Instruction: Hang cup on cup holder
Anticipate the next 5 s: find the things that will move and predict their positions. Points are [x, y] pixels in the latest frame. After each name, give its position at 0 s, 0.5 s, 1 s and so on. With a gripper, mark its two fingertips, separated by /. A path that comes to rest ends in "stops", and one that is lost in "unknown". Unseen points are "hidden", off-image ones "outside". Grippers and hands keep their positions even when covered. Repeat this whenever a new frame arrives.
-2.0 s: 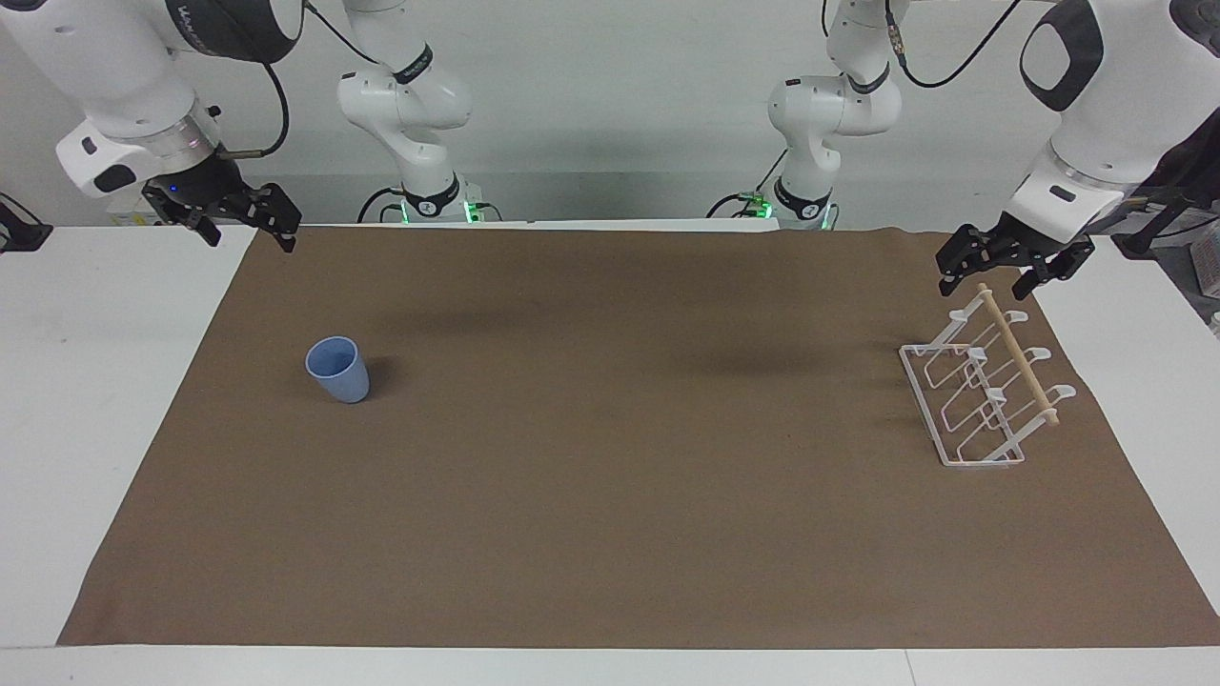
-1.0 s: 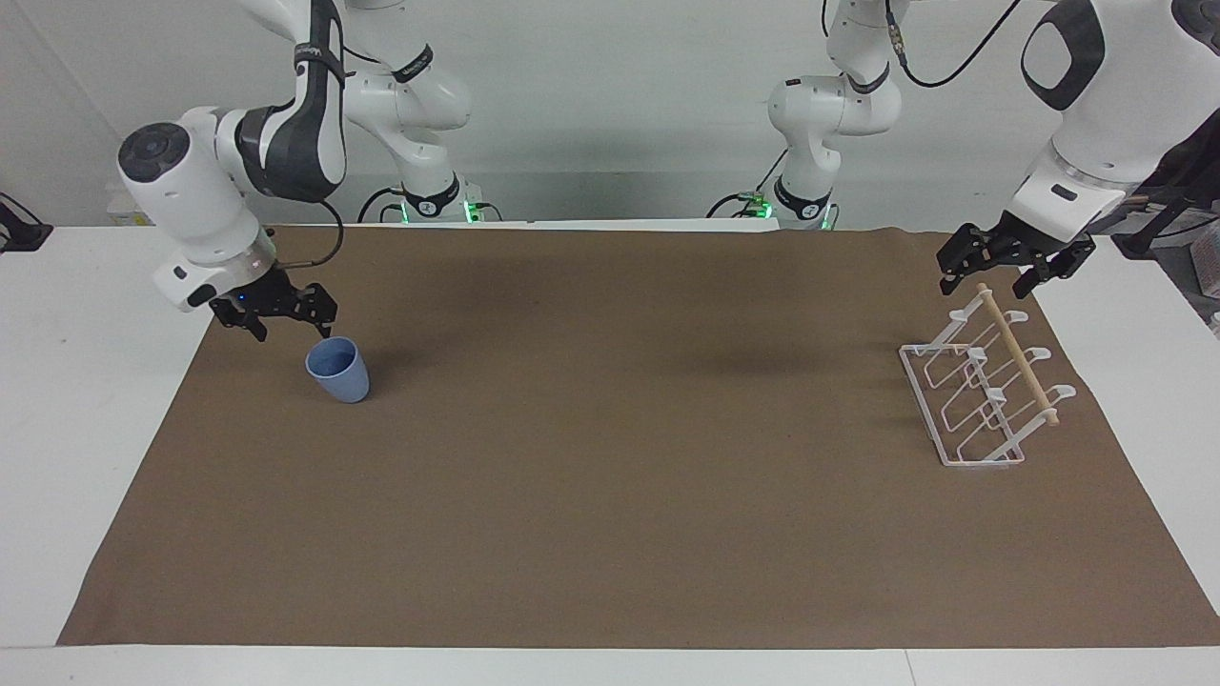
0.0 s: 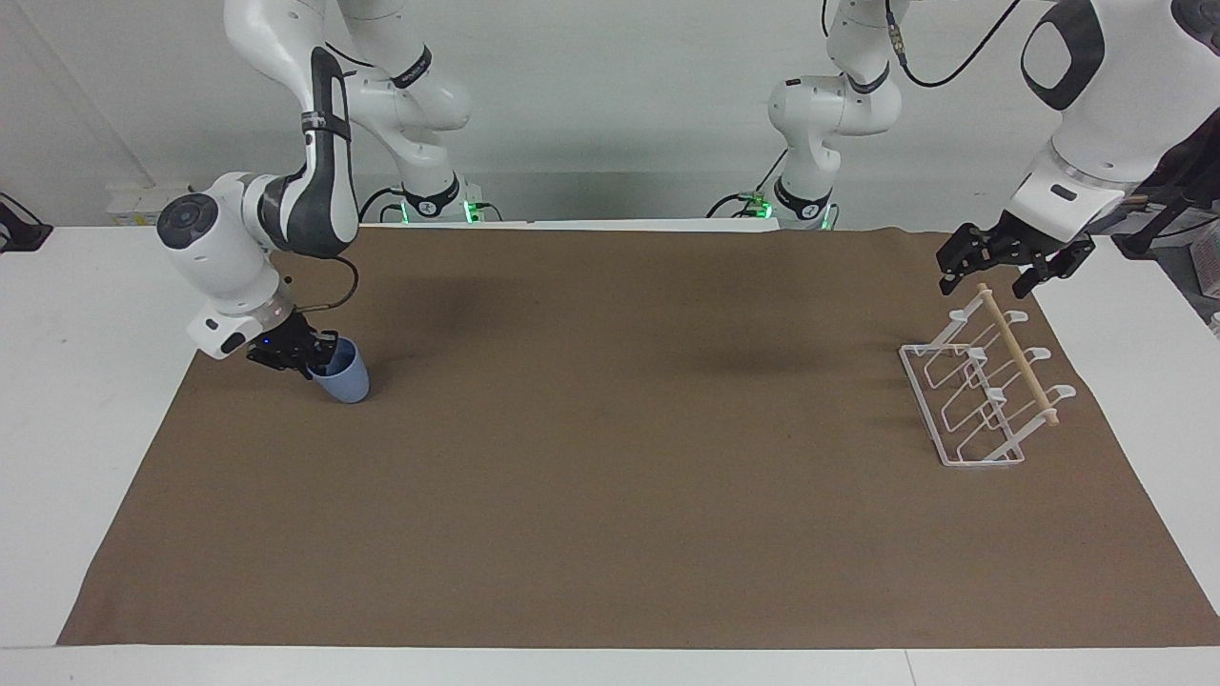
blue cup: [339, 370] [356, 345] [470, 292] [615, 280] [672, 294] [679, 295] [679, 295] [679, 295] [679, 295] [680, 297] [735, 311]
robot's left gripper: [948, 288]/[1016, 291] [947, 287]/[1015, 290] [946, 276]/[1013, 277] [897, 290]/[941, 279] [756, 287]/[774, 259] [691, 285]/[701, 250] [709, 308]/[707, 269] [698, 324]/[697, 282] [679, 325]/[678, 287] [679, 325]/[677, 289] [717, 338]/[716, 302]
robot's right gripper: [308, 372]/[321, 371] [321, 356]/[324, 355] [429, 302]/[431, 301] [596, 286]/[598, 286] [656, 293]/[657, 292] [659, 294]/[660, 294] [659, 294]/[661, 294] [659, 294]/[661, 294] [659, 294]/[660, 294] [649, 297]/[661, 296] [459, 327]/[496, 324]

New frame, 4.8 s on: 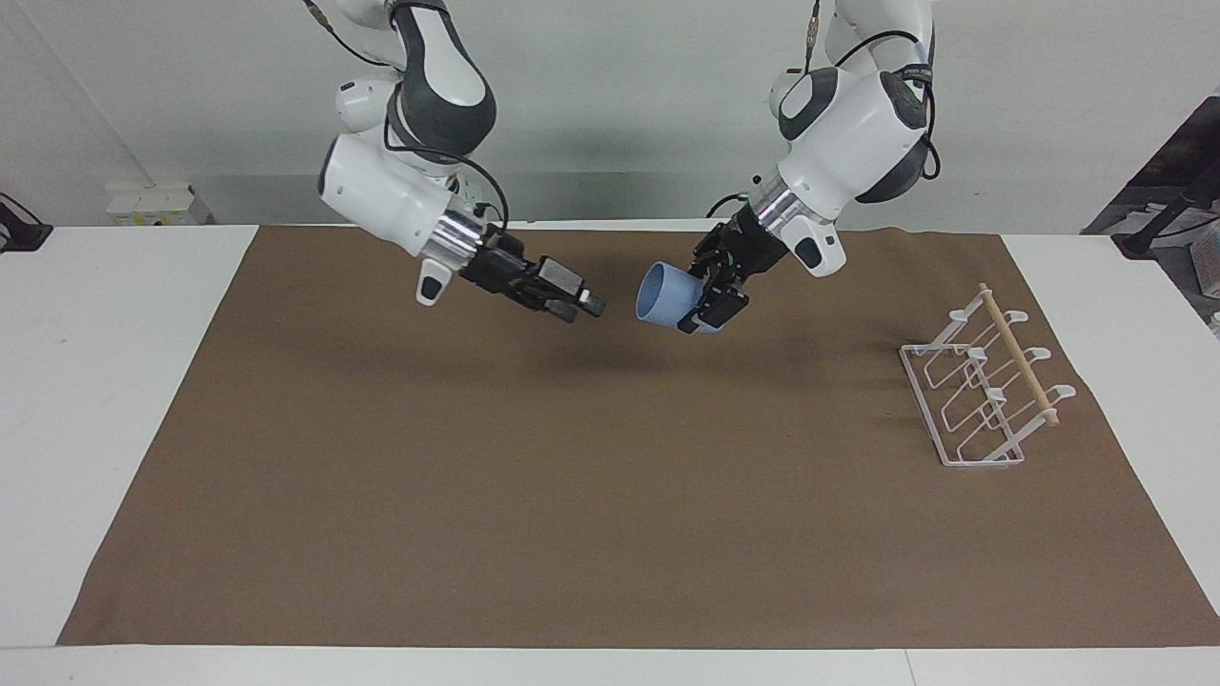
blue cup: [682, 299] [797, 326] [937, 341] [1017, 357] [1031, 368] [1024, 382] [1018, 388] [979, 415] stops
robot's left gripper: [685, 328]/[682, 292] [800, 350]/[800, 313] [976, 357]/[971, 315] [1020, 388]/[1016, 343] [1045, 397]/[1039, 351] [1033, 408]/[1028, 363] [1025, 415]/[1021, 370] [1029, 413]/[1022, 358] [1078, 375]/[1073, 312] [1039, 327]/[1065, 269] [990, 311]/[1037, 277]
robot's right gripper: [569, 315]/[595, 310] [335, 311]/[390, 313] [223, 223]/[291, 230] [241, 238]/[311, 240] [222, 223]/[294, 228] stops

